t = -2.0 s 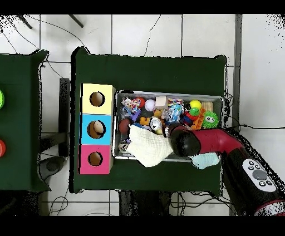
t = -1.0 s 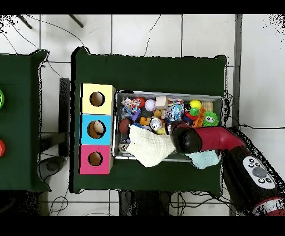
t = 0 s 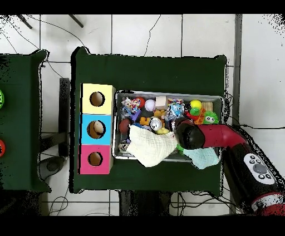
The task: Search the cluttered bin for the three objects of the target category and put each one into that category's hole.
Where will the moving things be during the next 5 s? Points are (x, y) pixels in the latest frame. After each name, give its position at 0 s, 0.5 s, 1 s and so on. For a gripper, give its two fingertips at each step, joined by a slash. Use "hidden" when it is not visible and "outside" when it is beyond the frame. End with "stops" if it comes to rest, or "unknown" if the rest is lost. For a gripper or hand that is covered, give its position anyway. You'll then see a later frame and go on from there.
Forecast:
gripper: (173, 120)/(181, 119) (174, 120)/(182, 119) (179, 118)/(187, 117) (185, 115)/(194, 114) (181, 116)/(190, 115) (170, 119)/(179, 116) (169, 121)/(177, 119) (170, 122)/(179, 121) (173, 120)/(181, 118) (174, 118)/(183, 117) (171, 118)/(180, 117)

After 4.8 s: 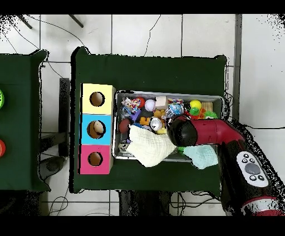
gripper: (174, 118)/(182, 116) (169, 119)/(177, 117) (164, 120)/(173, 121) (167, 123)/(175, 126) (168, 127)/(176, 130) (164, 131)/(172, 134) (165, 130)/(173, 133) (166, 129)/(173, 132) (168, 126)/(175, 130) (171, 120)/(179, 123) (173, 116)/(180, 119)

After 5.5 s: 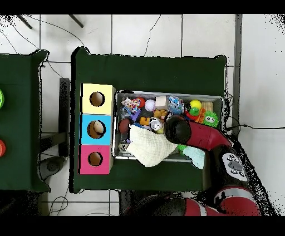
gripper: (173, 116)/(180, 119) (172, 115)/(179, 118) (169, 115)/(177, 118) (168, 114)/(175, 117) (169, 113)/(176, 117) (170, 113)/(177, 116) (169, 112)/(177, 116) (169, 112)/(177, 116) (170, 111)/(177, 115) (170, 111)/(177, 115) (173, 111)/(173, 111)

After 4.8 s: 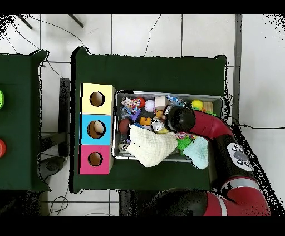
white baseball: (150, 106) (150, 106) (150, 106) (149, 106) (148, 110) stops
gripper: (173, 112)/(173, 112) (173, 111)/(173, 111) (171, 111)/(171, 111) (171, 111)/(171, 111) (169, 111)/(177, 114) (168, 109)/(176, 112) (168, 108)/(175, 111) (168, 105)/(175, 108) (167, 102)/(174, 105) (170, 104)/(170, 104) (171, 104)/(171, 104)

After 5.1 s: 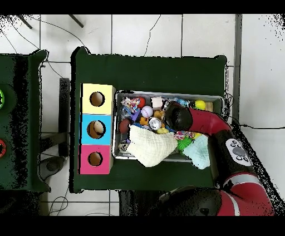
gripper: (171, 104)/(171, 104) (176, 107)/(176, 107) (179, 111)/(179, 111) (174, 111)/(182, 113) (169, 105)/(177, 108) (163, 99)/(170, 103) (166, 96)/(173, 102) (175, 97)/(180, 104) (178, 104)/(183, 111) (179, 108)/(184, 115) (180, 108)/(184, 115)

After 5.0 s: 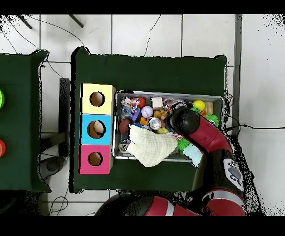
gripper: (180, 108)/(184, 115) (180, 107)/(185, 114) (181, 102)/(186, 109) (180, 96)/(185, 103) (181, 94)/(186, 101) (182, 94)/(187, 101) (183, 94)/(188, 101) (184, 91)/(189, 99) (185, 88)/(190, 96) (183, 91)/(188, 98) (180, 98)/(185, 105)

